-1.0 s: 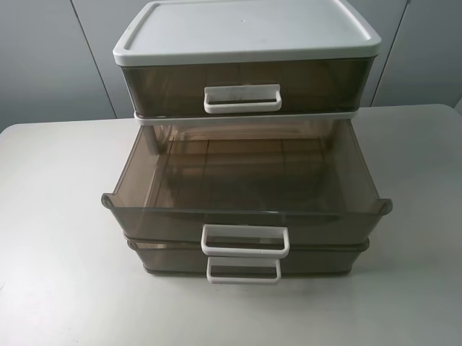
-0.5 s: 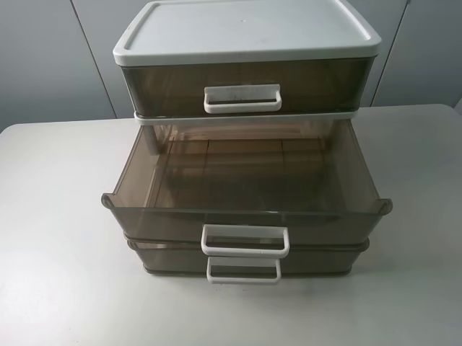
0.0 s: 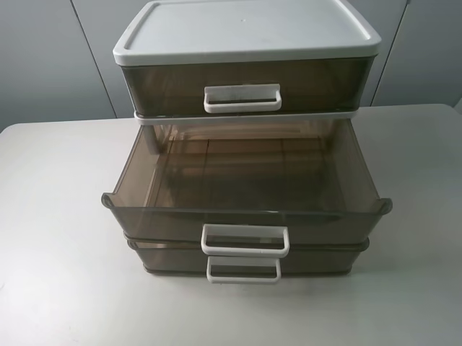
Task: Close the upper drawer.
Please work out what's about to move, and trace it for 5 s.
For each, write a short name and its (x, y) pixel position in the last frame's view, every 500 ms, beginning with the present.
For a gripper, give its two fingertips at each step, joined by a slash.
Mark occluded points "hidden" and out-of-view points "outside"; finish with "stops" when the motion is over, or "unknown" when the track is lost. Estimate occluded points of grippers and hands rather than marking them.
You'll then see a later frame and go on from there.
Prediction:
translucent brown drawer with white handle: (246, 182) (246, 182) (246, 182) (246, 182) (246, 182) (247, 171) (247, 163) (247, 160) (247, 156) (246, 147) (246, 138)
black robot gripper: outside (461, 74)/(452, 82) (380, 92)/(365, 146) (283, 152)/(265, 247) (218, 231)/(201, 341) (236, 248)/(228, 299) (246, 266)/(244, 283) (246, 285)/(243, 307) (245, 304)/(242, 330) (246, 255)/(245, 273) (246, 225)/(246, 239)

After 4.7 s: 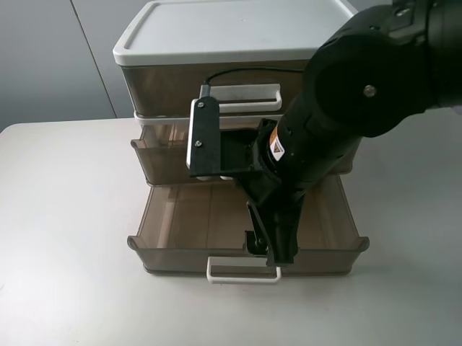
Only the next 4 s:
translucent brown drawer with white handle: (246, 143) (246, 135) (246, 130) stops
black robot gripper: (246, 234)/(246, 248) (246, 219)/(246, 233) (244, 222)/(243, 239) (257, 235)/(254, 257) (378, 133)/(376, 139) outside outside outside outside

